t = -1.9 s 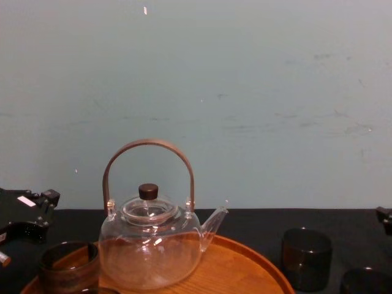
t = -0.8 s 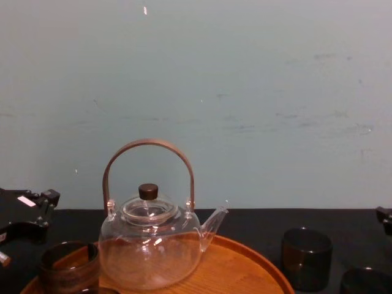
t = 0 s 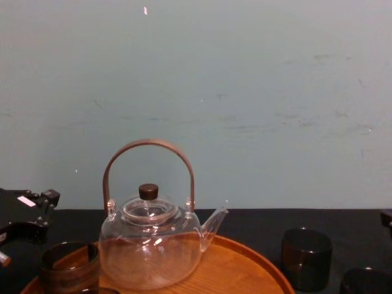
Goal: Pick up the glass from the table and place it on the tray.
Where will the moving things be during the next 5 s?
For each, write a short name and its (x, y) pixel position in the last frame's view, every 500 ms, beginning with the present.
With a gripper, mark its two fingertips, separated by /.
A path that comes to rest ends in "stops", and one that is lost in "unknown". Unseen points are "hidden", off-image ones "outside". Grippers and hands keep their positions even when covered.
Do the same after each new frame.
dark tinted glass: (367, 285) (367, 285) (367, 285) (367, 285) (367, 285) (367, 285) (367, 285) (366, 284) (367, 283) (353, 275) (293, 277)
right gripper: (383, 217)/(391, 197) (372, 247)/(391, 224) (362, 281)/(391, 254) (371, 291)/(391, 265) outside outside outside (340, 293)/(381, 292) (340, 293)/(380, 289) (321, 293)/(360, 270) (265, 293)/(298, 273)

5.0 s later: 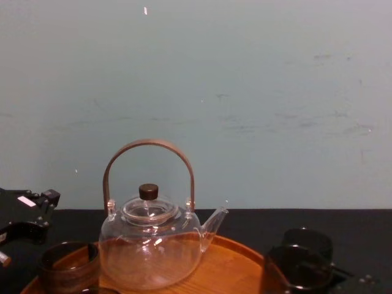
dark tinted glass: (296, 276) (252, 282) (220, 286) (209, 288) (198, 291) stops
right gripper: (268, 293)/(301, 272) (225, 293)/(259, 282) (200, 293)/(235, 288) outside outside outside (184, 293)/(225, 282) (243, 289)/(286, 251) (327, 277)/(370, 251) (319, 273)/(360, 249) (310, 269)/(351, 247)

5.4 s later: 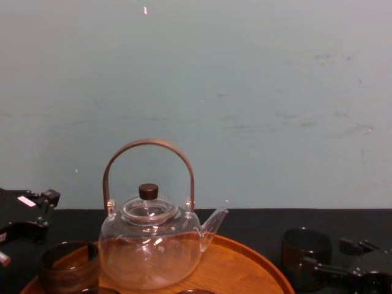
dark tinted glass: (306, 259) (306, 257) (306, 256) (306, 254) (306, 250) (294, 238) (278, 234) (257, 252) (247, 258) (242, 263) (240, 266)
right gripper: (303, 265)/(343, 246) (296, 261)/(334, 242) (290, 256)/(325, 239) (286, 253)/(319, 236) (285, 249)/(318, 232) (273, 238)/(307, 219) (256, 236)/(289, 213) (236, 255)/(267, 230) (227, 262)/(257, 236) (221, 268)/(252, 241) (220, 268)/(253, 239)

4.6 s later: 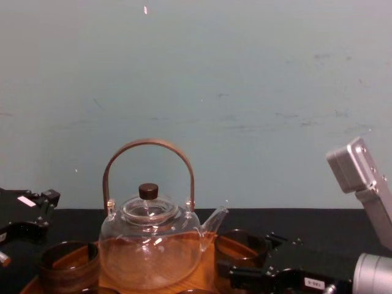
right gripper: (220, 269)/(251, 241) (220, 268)/(253, 239) (243, 245)/(277, 217) (266, 222)/(302, 195) (317, 222)/(356, 199) (349, 238)/(390, 217) (347, 242)/(389, 221) stops

